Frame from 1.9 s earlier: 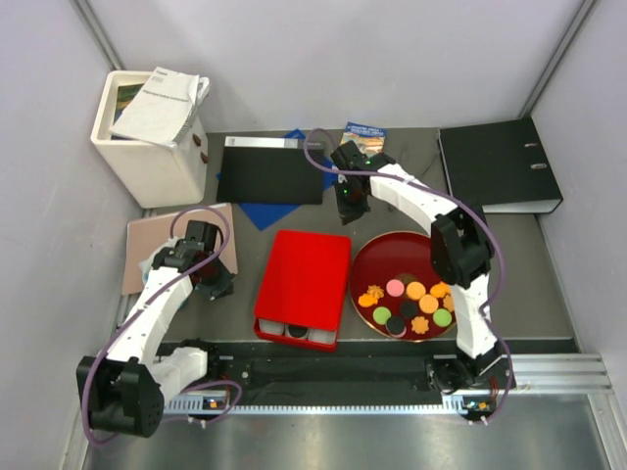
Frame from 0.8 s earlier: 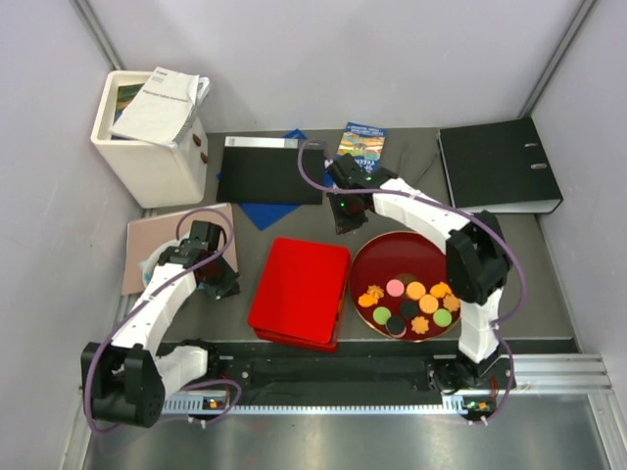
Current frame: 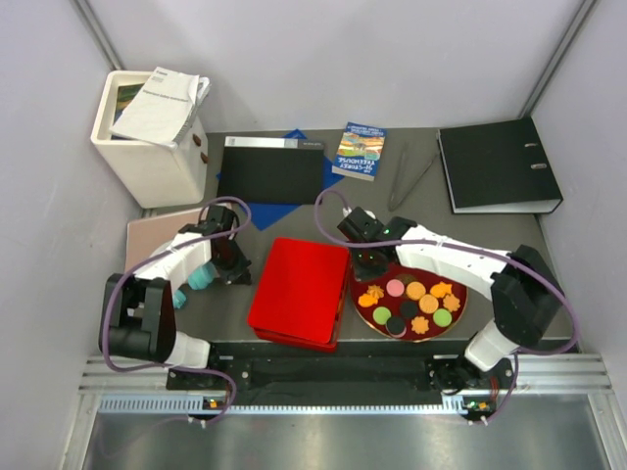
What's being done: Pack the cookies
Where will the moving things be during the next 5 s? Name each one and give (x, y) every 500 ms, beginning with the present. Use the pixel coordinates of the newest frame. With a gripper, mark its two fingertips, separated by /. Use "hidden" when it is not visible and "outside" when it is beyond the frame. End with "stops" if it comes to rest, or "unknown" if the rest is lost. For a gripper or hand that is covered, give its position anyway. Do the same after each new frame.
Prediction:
robot's left gripper: (250, 282)/(250, 282) (263, 286)/(263, 286) (266, 288)/(266, 288) (261, 270)/(261, 270) (241, 265)/(266, 250) (238, 288)/(266, 272) (243, 290)/(267, 275) (248, 286)/(271, 272) (244, 252)/(269, 237) (262, 240)/(269, 236) (279, 231)/(283, 229)
robot's right gripper: (360, 280)/(360, 280) (349, 287)/(349, 287) (350, 285)/(350, 285) (358, 265)/(358, 265) (347, 235)/(347, 235) (347, 241)/(347, 241) (347, 244)/(347, 244) (345, 244)/(345, 244) (356, 236)/(356, 236) (380, 282)/(380, 282) (367, 300)/(367, 300)

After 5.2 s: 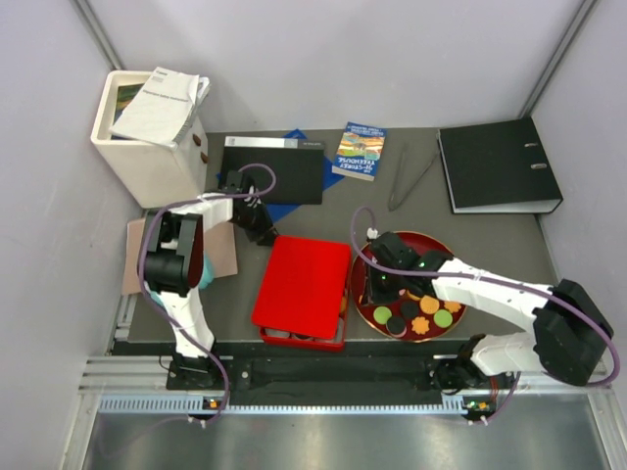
red tin lid: (302, 287) (304, 292) (307, 298) stops
robot's left gripper: (279, 244)/(283, 241) (278, 238)/(281, 236) (277, 247)/(280, 245) (271, 244)/(277, 240) (276, 244)/(281, 241) (283, 251)/(286, 249) (291, 251)/(292, 250) (292, 251)/(293, 250) (292, 245)/(297, 241) (266, 242)/(271, 238) (258, 276)/(262, 273)
robot's right gripper: (362, 303)/(362, 303) (355, 306)/(355, 306) (353, 306)/(353, 306) (354, 305)/(354, 305) (361, 306)/(361, 306) (357, 315)/(357, 315) (350, 307)/(350, 307) (355, 291)/(355, 291) (359, 284)/(359, 284) (360, 275)/(360, 275) (357, 281)/(357, 281)

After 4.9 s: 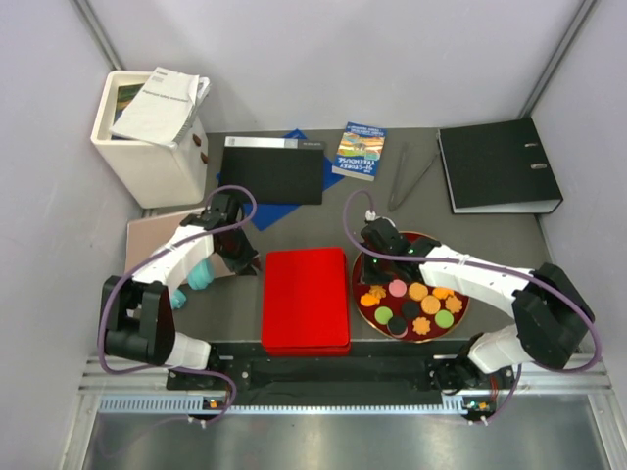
red tin lid: (305, 298) (310, 298) (310, 298) (311, 298) (308, 297) (301, 294) (305, 297) (328, 301) stops
red cookie tin base: (307, 305) (311, 305) (311, 305) (312, 305) (312, 305) (312, 305) (313, 305) (328, 306) stops
round red plate of cookies: (410, 286) (412, 287) (412, 287) (412, 287) (412, 287) (412, 287) (414, 287) (427, 288) stops
robot's left gripper: (256, 273)/(261, 269) (267, 281)/(270, 279) (267, 283)/(270, 282) (255, 266)/(260, 263) (268, 255)/(272, 252) (276, 247)/(280, 244) (278, 247)/(282, 244) (287, 259)/(291, 256) (279, 250)/(290, 243) (269, 253)/(276, 248) (264, 259)/(269, 256)
robot's right gripper: (358, 280)/(358, 280) (354, 282)/(354, 282) (354, 282)/(354, 282) (358, 281)/(358, 281) (358, 279)/(358, 279) (359, 280)/(359, 280) (358, 270)/(358, 270) (358, 269)/(358, 269) (362, 266)/(362, 266) (361, 276)/(361, 276) (354, 275)/(354, 275)

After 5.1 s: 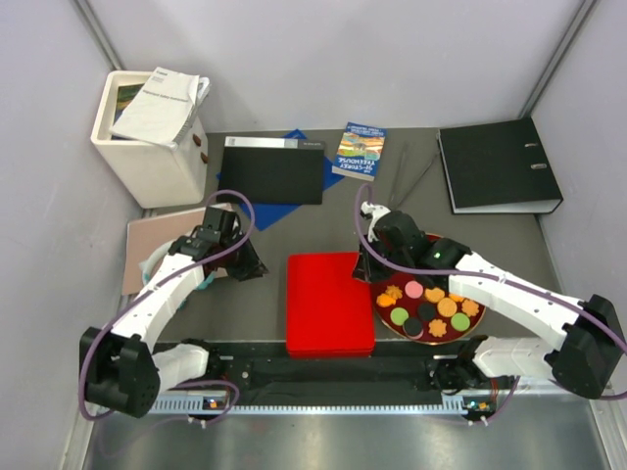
robot's left gripper: (262, 273)/(266, 270) (259, 272)/(264, 269) (259, 270)/(265, 267) (260, 263)/(266, 259) (258, 262)/(265, 258) (263, 265)/(269, 261) (272, 255)/(278, 251) (273, 253)/(278, 249) (275, 253)/(281, 249) (275, 260)/(280, 256) (275, 260)/(281, 255)
robot's right gripper: (353, 274)/(353, 274) (354, 273)/(354, 273) (368, 282)/(368, 282) (381, 283)/(381, 283) (385, 290)/(385, 290) (379, 305)/(379, 305) (366, 328)/(366, 328) (357, 339)/(357, 339) (354, 375)/(354, 375) (347, 379)/(347, 379) (340, 363)/(340, 363)

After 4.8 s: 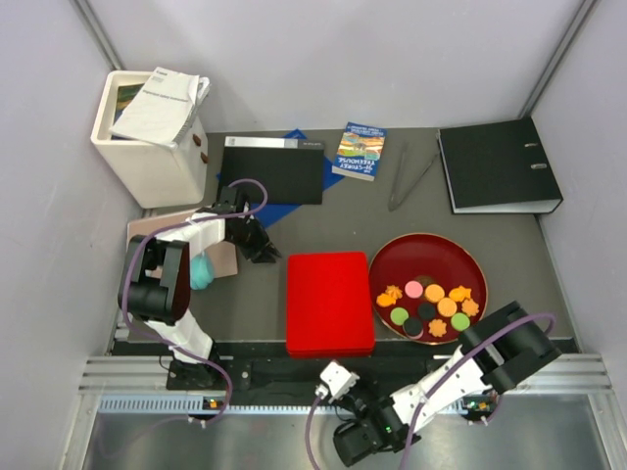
red tin lid: (329, 302) (329, 297) (328, 283) (328, 282) (328, 273) (329, 258) stops
red cookie tin base: (329, 306) (329, 304) (328, 290) (328, 289) (328, 281) (329, 266) stops
robot's left gripper: (275, 260)/(280, 255) (276, 260)/(281, 256) (274, 256)/(279, 252) (272, 256)/(277, 251) (271, 255)/(276, 251) (271, 255)/(276, 251) (264, 244)/(268, 240) (258, 253)/(261, 250) (261, 263)/(265, 260) (265, 265)/(268, 262) (266, 266)/(269, 263)
robot's right gripper: (341, 369)/(341, 369) (341, 352)/(341, 352) (334, 338)/(334, 338) (313, 336)/(313, 336) (312, 328)/(312, 328) (325, 307)/(325, 307) (320, 258)/(320, 258) (331, 232)/(331, 232) (318, 265)/(318, 265) (309, 284)/(309, 284) (307, 289)/(307, 289)

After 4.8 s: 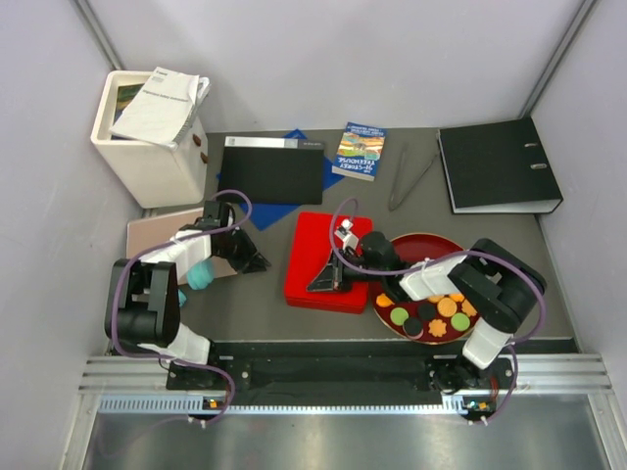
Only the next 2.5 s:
robot's left gripper: (265, 268)/(269, 264) (266, 260)/(271, 256) (271, 240)/(275, 235) (303, 213)/(306, 211) (308, 237)/(309, 235) (293, 208)/(298, 202)
robot's right gripper: (307, 288)/(307, 288) (307, 290)/(307, 290) (305, 287)/(305, 287) (307, 286)/(307, 286) (308, 286)/(308, 286) (307, 235)/(307, 235)

